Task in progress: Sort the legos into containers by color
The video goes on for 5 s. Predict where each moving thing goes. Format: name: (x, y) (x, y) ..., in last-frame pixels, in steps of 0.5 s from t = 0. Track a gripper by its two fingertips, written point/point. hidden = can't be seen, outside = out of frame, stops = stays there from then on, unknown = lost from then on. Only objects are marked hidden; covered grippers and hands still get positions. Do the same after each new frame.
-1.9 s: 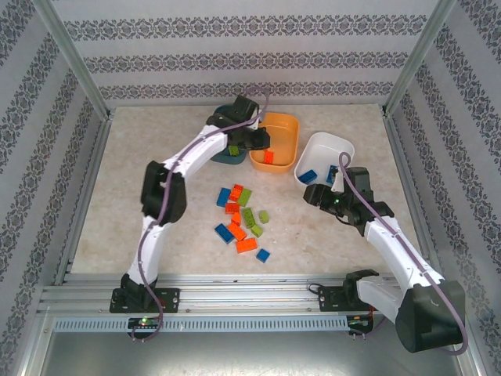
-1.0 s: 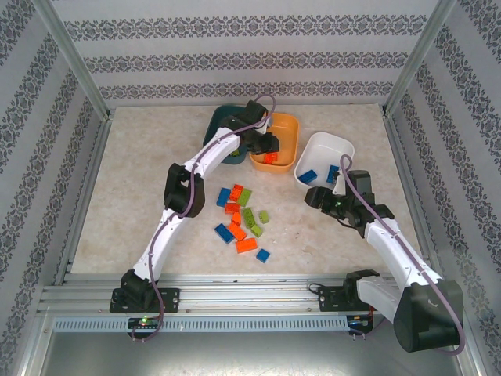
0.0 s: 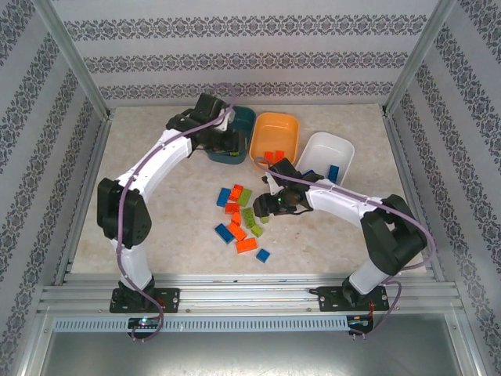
teal container: (231, 135) (233, 135) (233, 135) (233, 131) (234, 128) (234, 126) (234, 129) (233, 145) (231, 151) stops
green lego brick: (233, 150) (233, 150) (233, 150) (234, 146) (236, 144) (236, 144) (236, 147) (229, 166) stops
small green lego brick: (264, 216) (264, 216) (265, 216) hidden hidden hidden hidden hidden hidden (218, 172) (218, 172)
robot's left gripper: (231, 147)/(242, 146) (218, 161)/(229, 159) (209, 164)/(221, 161) (211, 156)/(225, 151) (214, 154)/(227, 149) (211, 152)/(227, 141) (215, 154)/(221, 149) (207, 169)/(212, 165) (203, 173)/(214, 165) (204, 192)/(220, 188) (202, 226)/(219, 224)
robot's right gripper: (257, 212)/(272, 210) (257, 215)/(271, 213) (260, 217)/(267, 215) (260, 205)/(267, 204) (265, 203)/(272, 203) (264, 205)/(271, 205) (264, 204)/(271, 203) (258, 193)/(265, 193) (227, 159)/(235, 159) (233, 158)/(245, 158) (256, 225)/(268, 222)

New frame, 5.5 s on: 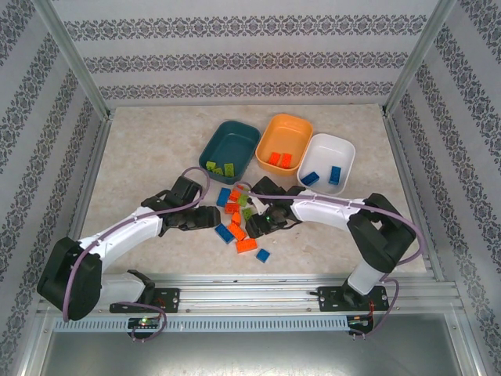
long green lego brick: (248, 217) (248, 217) (248, 217) (248, 217) (248, 217) hidden hidden hidden (233, 154) stops
robot's left gripper: (200, 222)/(217, 219) (199, 221)/(216, 218) (199, 223)/(216, 221) (198, 225)/(215, 223) (197, 227)/(215, 224) (200, 225)/(217, 222) (198, 225)/(216, 222) (194, 228)/(212, 226) (194, 229)/(213, 229) (193, 231)/(212, 229) (200, 227)/(219, 224)
robot's right gripper: (251, 233)/(263, 228) (254, 231)/(260, 228) (250, 187)/(256, 187) (231, 156)/(242, 157) (247, 190)/(260, 188) (247, 223)/(261, 218) (244, 221)/(255, 217) (249, 212)/(256, 210) (233, 160)/(241, 160) (239, 161)/(250, 161) (259, 235)/(276, 227)

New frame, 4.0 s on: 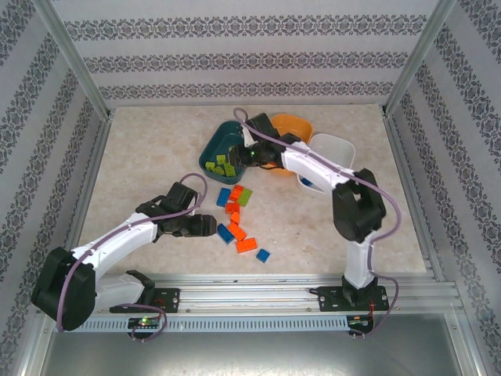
small blue lego brick: (263, 255) (263, 255) (263, 255) hidden hidden hidden hidden (325, 184) stops
robot's right gripper: (233, 160)/(241, 160) (239, 162)/(250, 162) (260, 235)/(276, 227) (259, 258)/(274, 246) (259, 258)/(268, 249) (261, 246)/(268, 239) (295, 193)/(305, 191) (317, 172)/(333, 176) (261, 194)/(279, 189) (232, 221)/(248, 215) (228, 222)/(239, 218)

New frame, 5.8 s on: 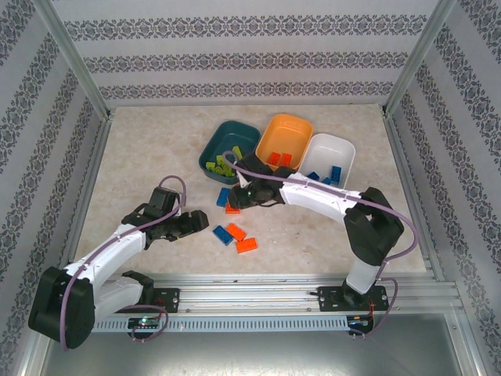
long orange lego brick: (246, 245) (246, 245) (246, 245) (246, 245) hidden hidden hidden (281, 159) hidden (283, 157) (283, 157)
robot's right gripper: (233, 202)/(241, 200) (228, 155)/(239, 154) (242, 182)/(259, 178) (244, 242)/(263, 231) (235, 250)/(255, 238) (240, 249)/(255, 240) (268, 189)/(284, 186) (272, 153)/(292, 152) (253, 198)/(273, 191) (240, 235)/(253, 224) (237, 240)/(247, 229)

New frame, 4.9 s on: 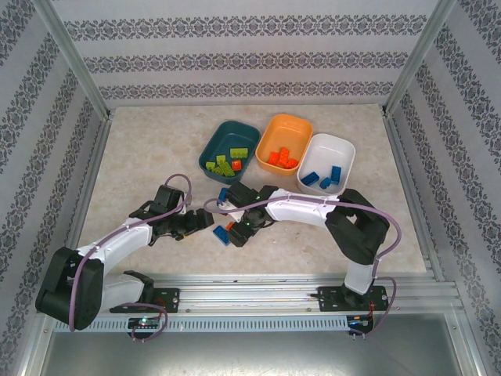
long orange lego brick: (236, 231) (245, 222) (259, 203) (287, 146) hidden hidden (301, 141) stops
robot's left gripper: (195, 230)/(212, 222) (195, 229)/(212, 221) (198, 214)/(214, 207) (212, 159)/(229, 157) (198, 143)/(216, 144) (204, 152)/(211, 153) (201, 159)/(205, 159) (199, 160)/(208, 160) (208, 152)/(209, 152) (205, 159)/(206, 159) (205, 160)/(205, 160)
robot's right gripper: (236, 240)/(246, 228) (244, 239)/(250, 231) (262, 216)/(268, 213) (285, 157)/(294, 157) (261, 145)/(275, 144) (235, 154)/(248, 153) (228, 160)/(242, 158) (227, 164)/(242, 160) (230, 159)/(246, 156) (229, 162)/(245, 158) (230, 169)/(246, 161)

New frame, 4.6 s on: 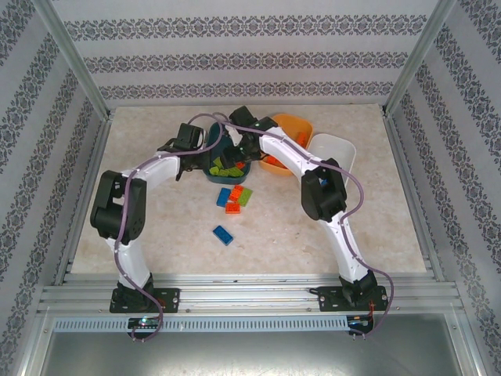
teal container: (229, 152) (228, 153) (228, 154) (226, 161) (225, 168) (224, 169) (224, 170) (224, 171) (221, 164) (218, 155) (222, 149)
green lego brick: (234, 172) (234, 175) (234, 178) (230, 185) (226, 193) (225, 194) (225, 194) (228, 193) (228, 183) (227, 169) (230, 162)
small green lego brick: (223, 173) (224, 176) (224, 178) (222, 186) (218, 193) (217, 195) (219, 196) (224, 199) (224, 189) (222, 175) (225, 168)
small green lego brick: (214, 171) (215, 173) (217, 175) (216, 182) (214, 189) (213, 190) (215, 193) (219, 196) (225, 186) (231, 173) (234, 166)
small green lego brick: (218, 162) (218, 164) (221, 166) (222, 173) (221, 180) (221, 182) (224, 179) (225, 179) (228, 172) (233, 163) (236, 156)
long green lego brick: hidden hidden hidden (234, 170) (233, 172) hidden hidden hidden hidden (233, 145) (236, 139)
small orange lego brick: (240, 164) (240, 168) hidden (235, 182) (233, 185) (232, 186) hidden hidden hidden (276, 154) hidden
long blue lego brick: (224, 197) (224, 197) (224, 197) (220, 205) (217, 214) stops
orange lego brick: (236, 193) (235, 195) (235, 197) (234, 205) (235, 212) stops
orange lego brick: (233, 208) (233, 209) (233, 210) (233, 218) (233, 226) stops
robot's left gripper: (204, 159)/(205, 159) (204, 160)/(205, 160) (205, 159)/(205, 159) (206, 165)/(207, 165) (201, 170)/(201, 170) (201, 170)/(202, 170) (203, 171)/(203, 171) (202, 171)/(203, 171) (200, 171)/(200, 171) (194, 163)/(195, 163) (194, 159)/(204, 158)
robot's right gripper: (228, 164)/(244, 159) (230, 169)/(245, 161) (234, 172)/(245, 162) (236, 175)/(248, 166) (243, 186)/(250, 170) (229, 192)/(232, 181) (230, 187)/(231, 172) (232, 185)/(232, 178) (234, 163)/(236, 157) (265, 144)/(272, 138) (252, 167)/(266, 157)

